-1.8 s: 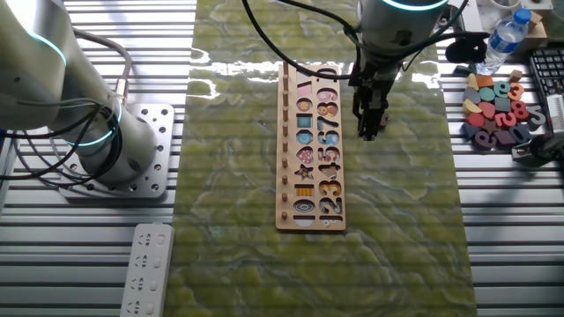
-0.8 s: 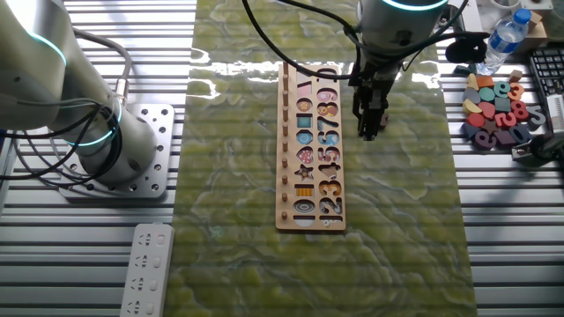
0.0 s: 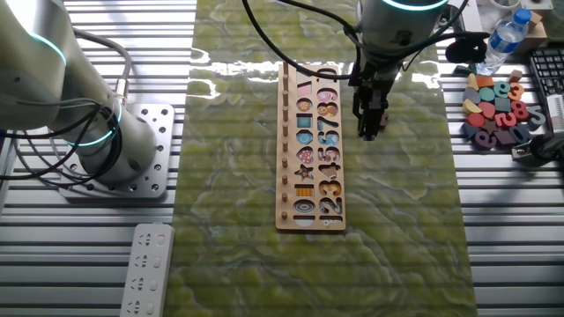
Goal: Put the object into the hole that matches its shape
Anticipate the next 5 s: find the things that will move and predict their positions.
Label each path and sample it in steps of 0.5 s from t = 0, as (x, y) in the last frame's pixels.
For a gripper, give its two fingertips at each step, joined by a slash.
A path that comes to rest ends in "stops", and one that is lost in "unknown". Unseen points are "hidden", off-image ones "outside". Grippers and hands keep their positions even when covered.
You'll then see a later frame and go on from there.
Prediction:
gripper: (358, 87)/(363, 133) (356, 98)/(362, 128) (359, 110)/(360, 118) (360, 111)/(360, 111) (369, 113)/(369, 113) (387, 110)/(387, 110) (384, 103)/(384, 103) stops

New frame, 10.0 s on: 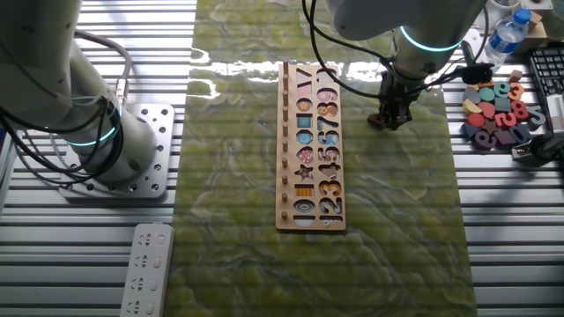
brown wooden number 4: (378, 121) (377, 125) (376, 129) (373, 140) (360, 153) (348, 160) (338, 166) (334, 168) (332, 168) stops
gripper: (383, 112)/(386, 124) (387, 104)/(390, 118) (384, 117)/(387, 131) (377, 134)/(381, 148) (364, 145)/(368, 159) (350, 152)/(353, 166) (345, 158)/(347, 172) (342, 159)/(344, 173) (339, 159)/(341, 173) stops

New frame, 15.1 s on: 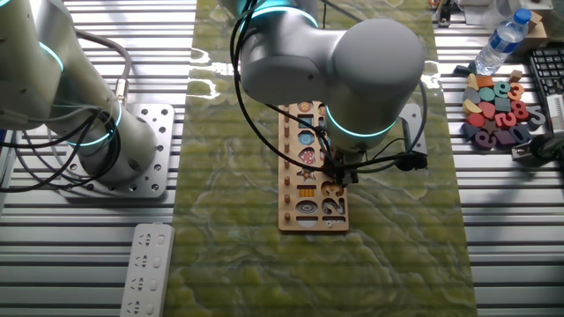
gripper: (338, 162)/(340, 176) (338, 162)/(340, 176) (339, 162)/(340, 176) (338, 162)/(340, 176) (337, 162)/(339, 176) (337, 163)/(339, 177) (337, 161)/(340, 178) (339, 150)/(342, 176) (346, 137)/(348, 151) (352, 127)/(352, 127) (346, 117)/(346, 117)

